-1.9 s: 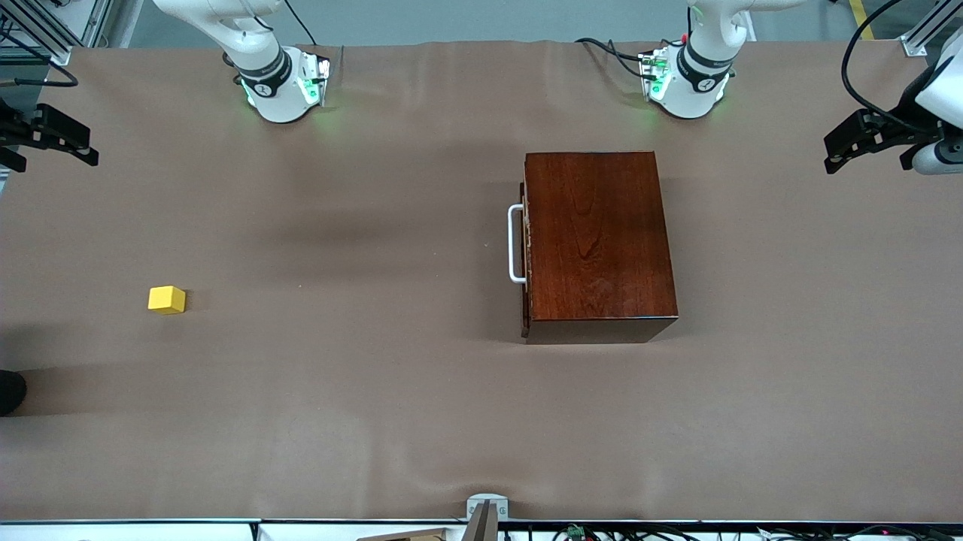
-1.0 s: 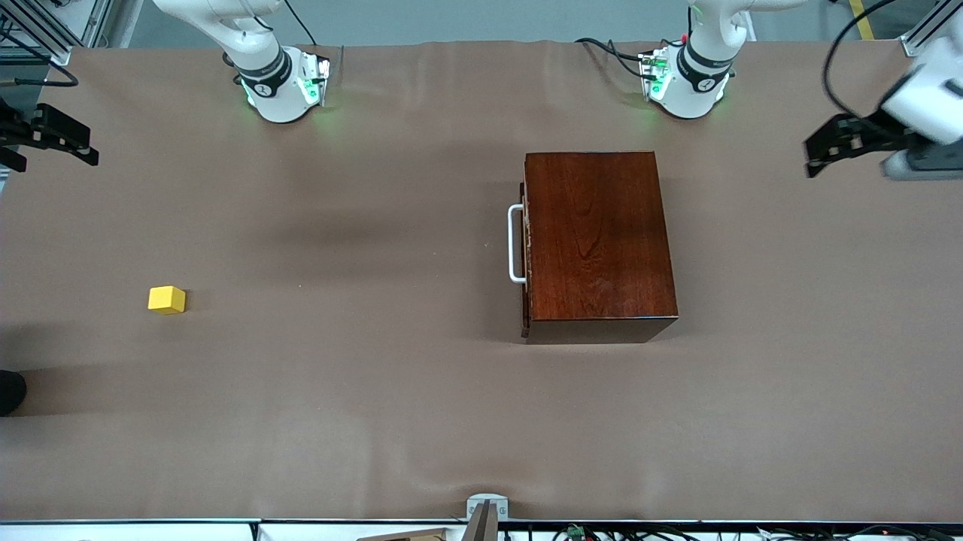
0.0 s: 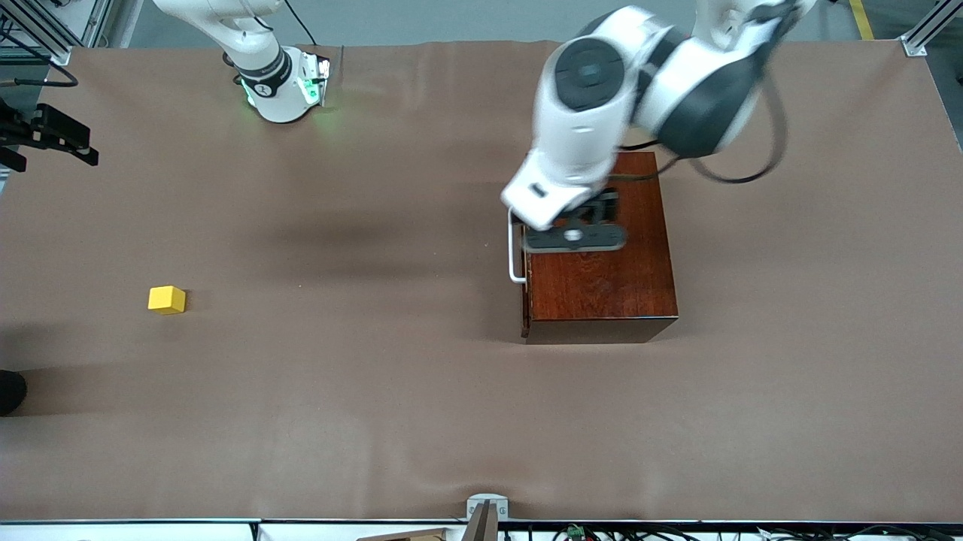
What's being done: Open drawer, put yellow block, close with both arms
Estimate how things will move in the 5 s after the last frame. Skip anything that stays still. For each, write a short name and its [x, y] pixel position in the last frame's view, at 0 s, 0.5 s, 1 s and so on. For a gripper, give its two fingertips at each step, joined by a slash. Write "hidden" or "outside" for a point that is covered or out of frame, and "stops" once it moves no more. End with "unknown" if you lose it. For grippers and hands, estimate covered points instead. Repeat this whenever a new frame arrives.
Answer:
wooden drawer with white handle: [581, 245] [581, 245] [581, 245] [573, 245] [564, 245] [555, 245] [528, 245] [506, 245] stops
robot's left gripper: [527, 229]/[582, 227] [469, 238]/[517, 232] [468, 242]/[510, 237] [478, 248]/[517, 242] [470, 253]/[508, 245] [447, 258]/[486, 245] [414, 258]/[454, 244] [396, 257]/[437, 244] [399, 258]/[439, 243] [417, 260]/[461, 241] [517, 236]/[571, 215]
robot's right gripper: [27, 165]/[94, 159] [27, 165]/[94, 159] [27, 165]/[94, 160] [26, 165]/[93, 160] [22, 165]/[89, 160] [23, 165]/[89, 160] [22, 170]/[88, 166] [7, 194]/[73, 193] [24, 231]/[84, 232] [43, 266]/[98, 267] [68, 286]/[116, 289]

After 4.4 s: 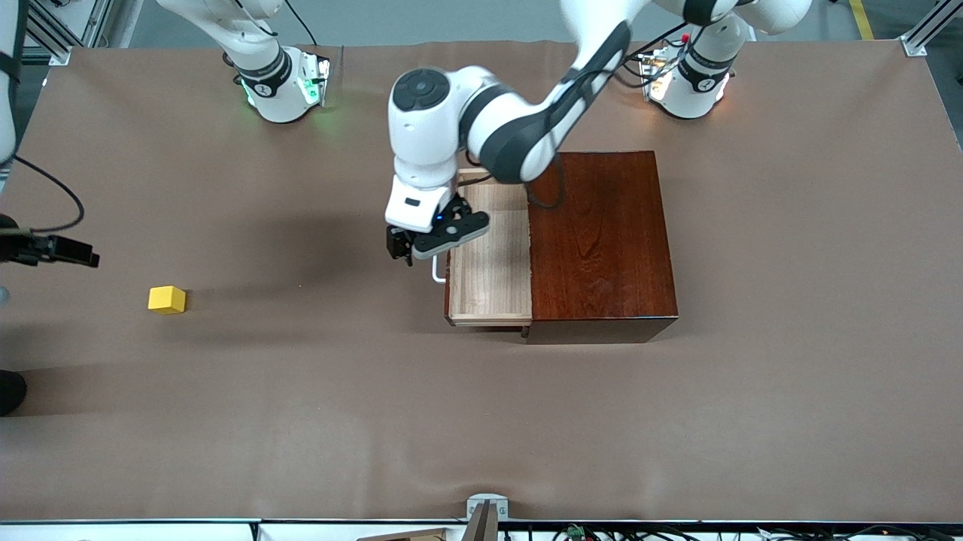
yellow block: [167, 299] [167, 299] [167, 299] [167, 299] [167, 299] [167, 300] [165, 300] [162, 298] [175, 293] [219, 282] [285, 262]
robot's left gripper: [409, 262]/[453, 244] [500, 237]/[553, 216] [616, 235]/[670, 206] [723, 218]/[779, 188] [816, 196]/[876, 170] [857, 188]/[919, 170] [867, 189]/[932, 175] [866, 189]/[932, 177] [867, 190]/[933, 178] [848, 193]/[915, 183] [841, 191]/[909, 183]
robot's right gripper: [38, 260]/[94, 261] [63, 282]/[113, 285] [89, 290]/[134, 294] [117, 296]/[158, 299] [127, 297]/[166, 298] [142, 294]/[179, 295] [151, 297]/[173, 295] [141, 295]/[163, 293] [158, 288]/[180, 288] [195, 276]/[219, 281] [264, 256]/[286, 268]

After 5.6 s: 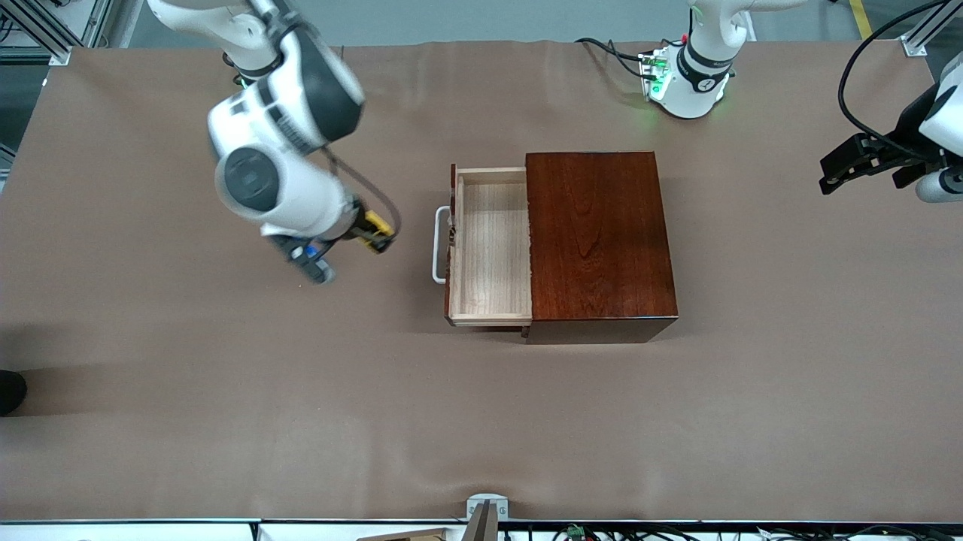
yellow block: [376, 230] [417, 229] [458, 227] [478, 228] [483, 230] stops
robot's left gripper: [825, 189]/[893, 183] [826, 187]/[894, 181] [829, 188]/[896, 182] [829, 189]/[896, 182] [829, 189]/[896, 182] [829, 189]/[896, 182] [828, 189]/[895, 183] [820, 190]/[887, 184] [771, 193]/[835, 185] [681, 207]/[739, 195] [571, 221]/[622, 201]
robot's right gripper: [367, 218]/[387, 236] [437, 206]/[450, 228] [464, 214]/[469, 239] [488, 217]/[492, 242] [489, 220]/[493, 244] [489, 215]/[493, 251] [471, 221]/[473, 267] [392, 233]/[402, 284] [303, 227]/[326, 276] [236, 213]/[268, 256] [138, 196]/[179, 230]

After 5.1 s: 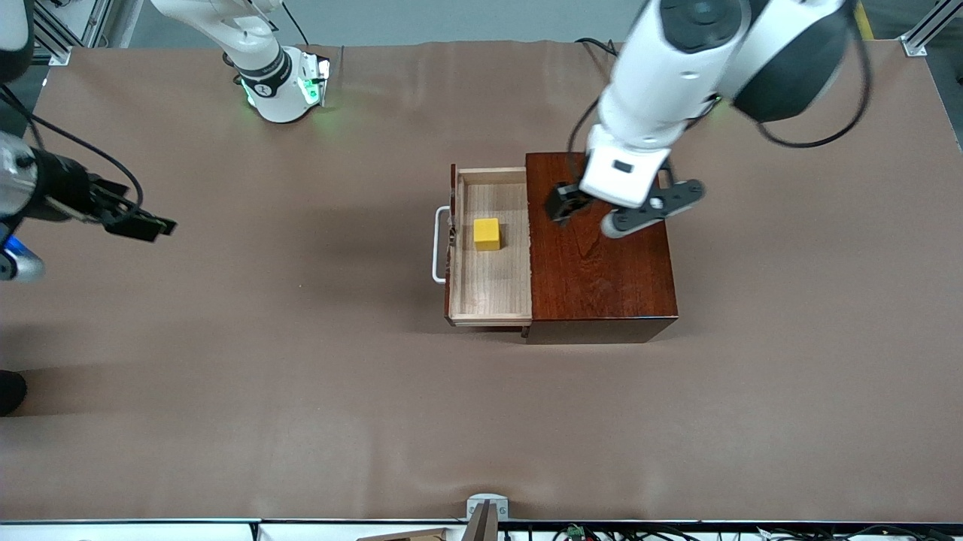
robot's left gripper: [559, 221]/[609, 201] [492, 233]/[536, 209] [448, 246]/[488, 219] [418, 252]/[453, 223] [401, 258]/[434, 230] [385, 259]/[416, 232] [385, 267]/[410, 239] [397, 274]/[419, 245] [408, 276]/[427, 246] [420, 281]/[436, 248] [429, 281]/[443, 247]
robot's right gripper: [127, 193]/[171, 226] [53, 172]/[112, 186] [22, 166]/[85, 168] [32, 159]/[99, 155] stops

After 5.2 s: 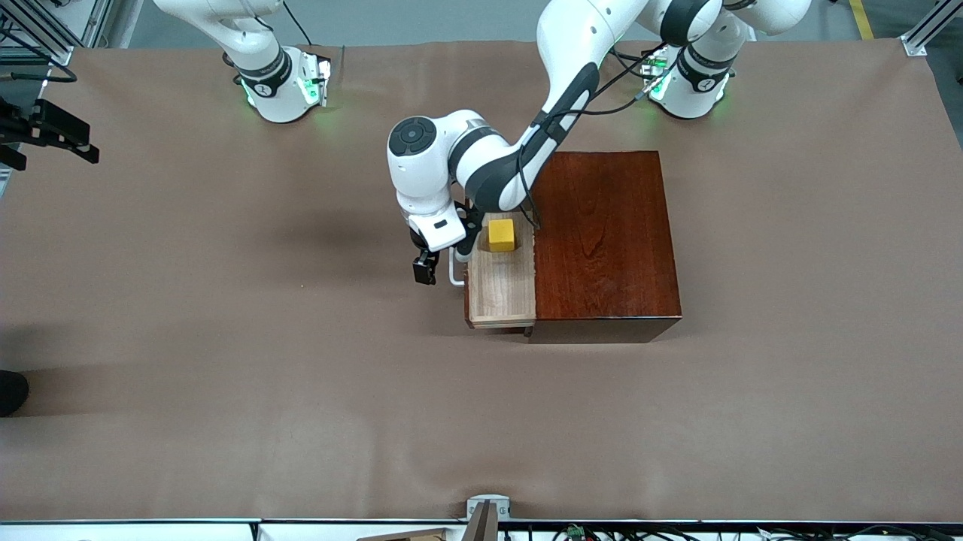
wooden drawer with white handle: [524, 246] [524, 246] [525, 246] [525, 246] [535, 244] [562, 243] [575, 243] [581, 244] stops
robot's left gripper: [430, 282]/[444, 247] [433, 283]/[446, 248] [433, 283]/[446, 248] [433, 283]/[446, 248] [432, 282]/[445, 247] [480, 269]/[491, 231] [483, 268]/[494, 229] [494, 268]/[503, 228] [501, 268]/[509, 228] [493, 258]/[513, 217] [539, 250]/[569, 207]

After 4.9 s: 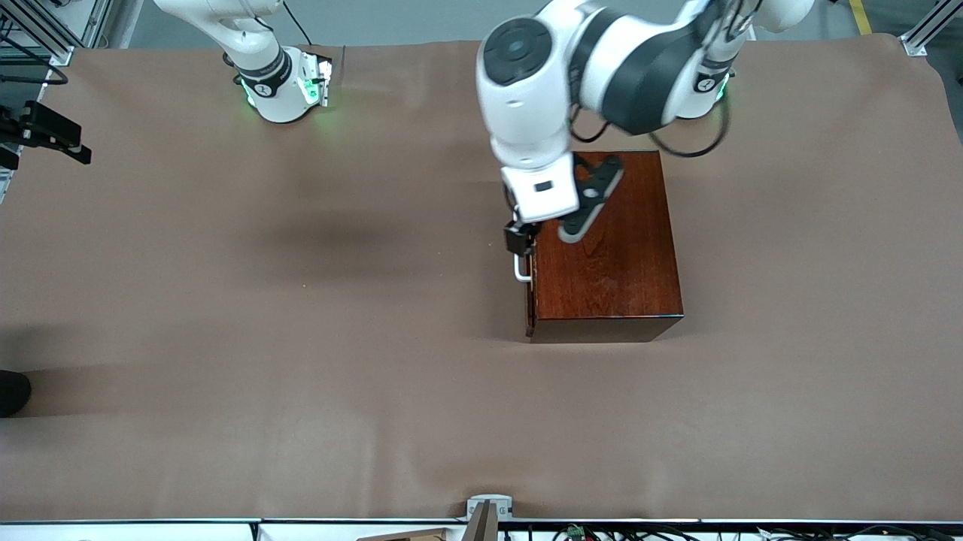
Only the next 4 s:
robot's left gripper: [529, 251]/[557, 209] [599, 238]/[637, 196] [676, 220]/[723, 183] [758, 218]/[816, 190] [792, 213]/[856, 192] [816, 187]/[881, 170] [804, 185]/[869, 172] [807, 179]/[872, 169] [822, 168]/[889, 162]
robot's right gripper: [20, 163]/[87, 158] [18, 163]/[85, 158] [17, 163]/[84, 158] [16, 163]/[84, 158] [17, 162]/[84, 158] [14, 159]/[80, 155] [24, 162]/[90, 157] [28, 156]/[93, 150] [14, 150]/[79, 139]

